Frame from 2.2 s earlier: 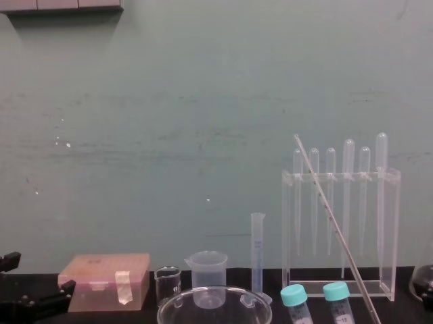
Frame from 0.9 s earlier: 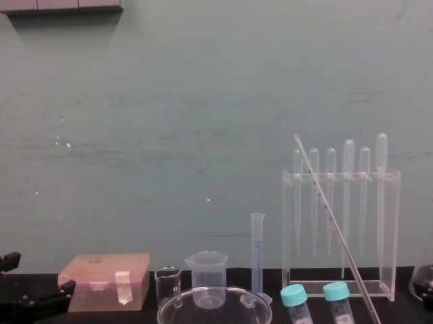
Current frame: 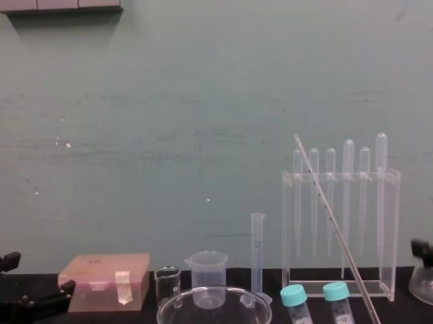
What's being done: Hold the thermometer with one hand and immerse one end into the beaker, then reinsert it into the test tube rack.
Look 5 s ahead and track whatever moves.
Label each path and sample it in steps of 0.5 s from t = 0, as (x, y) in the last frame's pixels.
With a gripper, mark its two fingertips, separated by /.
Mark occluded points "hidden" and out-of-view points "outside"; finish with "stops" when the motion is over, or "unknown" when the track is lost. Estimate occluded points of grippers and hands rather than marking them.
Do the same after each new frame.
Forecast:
glass thermometer: (350, 261) (350, 261) (350, 261) (350, 261) (350, 261) (349, 261) (348, 260) (350, 237) (361, 203) (343, 167) (286, 120)
right gripper: (426, 257)/(415, 247) (359, 179)/(367, 175) (298, 185)/(328, 180) (282, 199)/(316, 194) (282, 200)/(315, 195) (292, 200)/(311, 196) (301, 196)/(306, 195) (308, 171)/(313, 170) (327, 135)/(332, 135) (314, 99)/(318, 99) (260, 52)/(266, 53)

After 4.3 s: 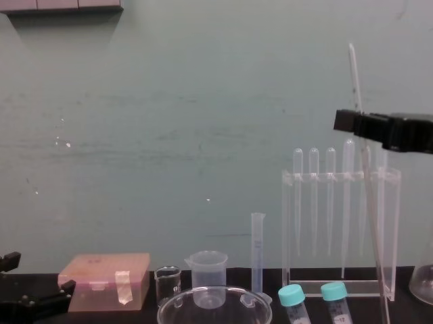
glass thermometer: (369, 188) (313, 142) (256, 95) (219, 97) (211, 171) (204, 231) (204, 233) (204, 232) stops
right gripper: (338, 120)/(343, 121) (285, 74)/(290, 74) (232, 28)/(237, 28) (195, 28)/(201, 28) (183, 99)/(188, 99) (172, 156)/(178, 157) (170, 159)/(176, 160) stops

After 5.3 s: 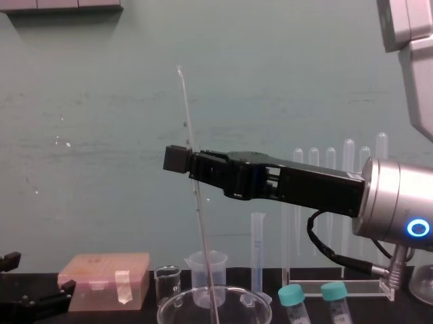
glass thermometer: (203, 229) (203, 228) (204, 226) (203, 226) (202, 225) (202, 224) (201, 224) (202, 222) (218, 203) (293, 170) (367, 136)
right gripper: (168, 159)/(174, 159) (169, 156)/(174, 157) (169, 154)/(175, 155) (168, 155)/(174, 155) (168, 154)/(173, 155) (167, 154)/(173, 154) (167, 153)/(173, 154) (168, 150)/(173, 151) (185, 126)/(190, 128) (263, 86)/(268, 88) (341, 46)/(346, 48)

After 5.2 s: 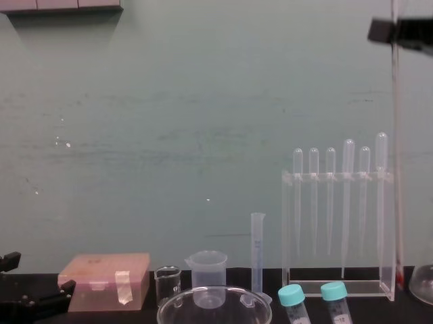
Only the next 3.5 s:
glass thermometer: (397, 123) (391, 159) (375, 189) (373, 220) (371, 235) (370, 236) (362, 244) (350, 256)
right gripper: (373, 30)/(378, 32) (363, 83)/(368, 84) (347, 124)/(352, 124) (342, 158)/(347, 158) (339, 173)/(344, 173) (332, 173)/(346, 171) (348, 169)/(371, 169) (381, 162)/(409, 166)

